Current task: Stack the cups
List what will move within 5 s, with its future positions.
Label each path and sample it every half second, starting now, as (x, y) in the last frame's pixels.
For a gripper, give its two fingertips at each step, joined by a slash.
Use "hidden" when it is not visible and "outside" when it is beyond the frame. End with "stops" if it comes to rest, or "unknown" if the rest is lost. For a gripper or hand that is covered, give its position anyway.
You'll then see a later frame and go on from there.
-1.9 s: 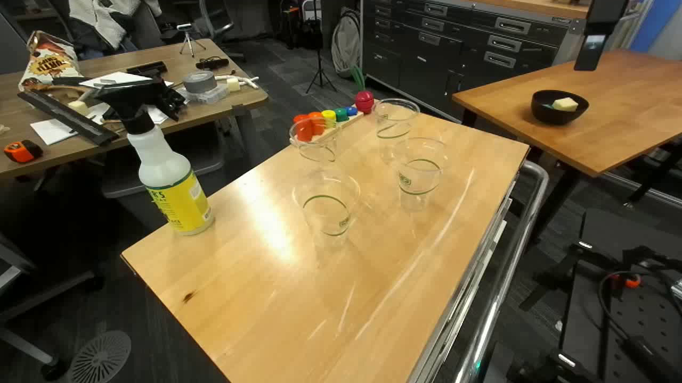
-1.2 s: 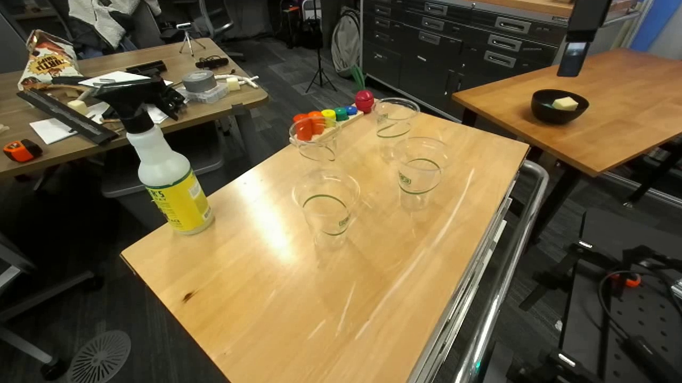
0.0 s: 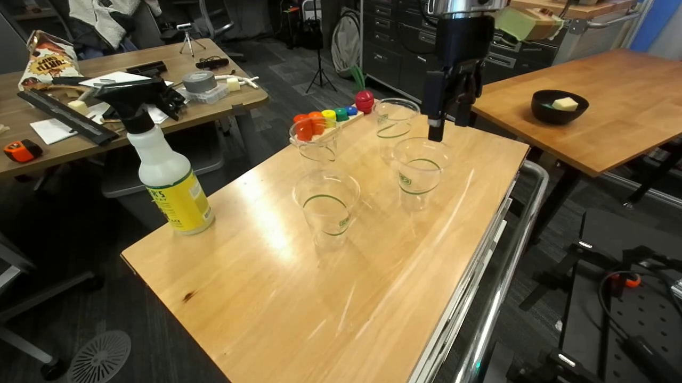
clear plastic cup with green stripe: (419, 173) (423, 173) (427, 172) (440, 160) (424, 101) (385, 44) (380, 48) (400, 46) (398, 70) (395, 97) (394, 116)
gripper: (460, 128)/(436, 143) (449, 156)/(436, 166) (439, 157)/(437, 158) (455, 154)/(454, 155) (452, 91)/(450, 91) (405, 33)/(403, 33) (399, 38)/(397, 38) (420, 34)/(418, 34) (416, 59)/(415, 59) (413, 73)/(411, 74) (421, 69)/(405, 71)

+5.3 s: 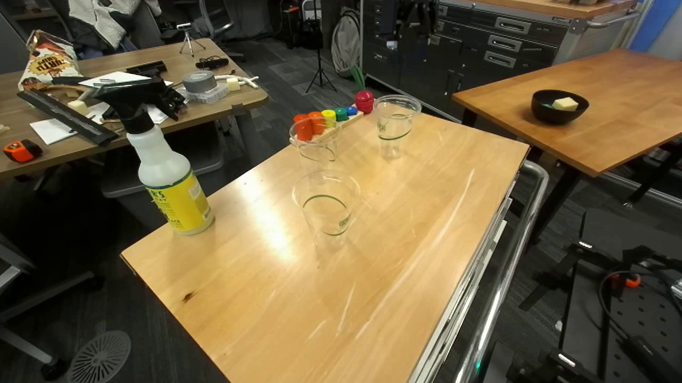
clear plastic cup with green stripe: (394, 124) (394, 124) (394, 124) (394, 124) (394, 124) (391, 120) (375, 107) (350, 92) (327, 81) (318, 99) (318, 108)
clear plastic cup with green stripe: (394, 128) (394, 128) (394, 128) (394, 128) (394, 128) (391, 123) (376, 111) (351, 95) (328, 85) (319, 104) (318, 112)
gripper: (420, 62)/(397, 67) (418, 73)/(392, 79) (422, 82)/(398, 90) (425, 95)/(403, 103) (414, 109)/(404, 113) (405, 113)/(403, 114) (398, 87)/(396, 87) (378, 48)/(375, 48) (348, 69)/(345, 68) (338, 86)/(335, 86) (335, 96)/(333, 96)

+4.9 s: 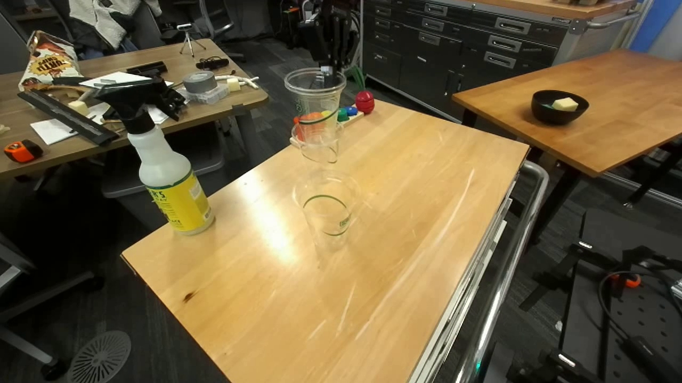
clear plastic cup with green stripe: (318, 106) (319, 123) (318, 144) (318, 144) (318, 144) (318, 136) (324, 119) (326, 79) (331, 87) (342, 121) (327, 138)
clear plastic cup with green stripe: (318, 111) (319, 127) (318, 147) (318, 147) (318, 147) (318, 140) (325, 123) (327, 83) (332, 92) (343, 128) (327, 144)
clear plastic cup with green stripe: (319, 151) (319, 151) (319, 150) (319, 150) (319, 150) (319, 144) (326, 127) (328, 89) (333, 99) (344, 134) (328, 150)
gripper: (335, 94)/(333, 94) (341, 107)/(332, 108) (348, 101)/(325, 105) (349, 107)/(325, 116) (344, 129)/(327, 138) (329, 127)/(326, 129) (342, 113)/(339, 114) (343, 60)/(340, 60) (348, 73)/(346, 73) (356, 104)/(353, 104) (340, 121)/(339, 122)

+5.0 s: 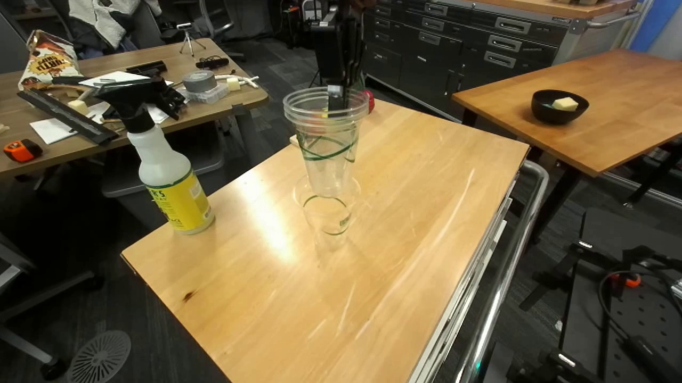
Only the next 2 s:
clear plastic cup with green stripe: (327, 138) (332, 164) (337, 190) stops
clear plastic cup with green stripe: (327, 144) (332, 169) (337, 194) stops
clear plastic cup with green stripe: (328, 150) (333, 174) (337, 198) stops
clear plastic cup with green stripe: (328, 210) (333, 206) (338, 202) stops
gripper: (340, 121)/(339, 122) (333, 134)/(331, 135) (346, 147)/(340, 153) (357, 119)/(346, 134) outside

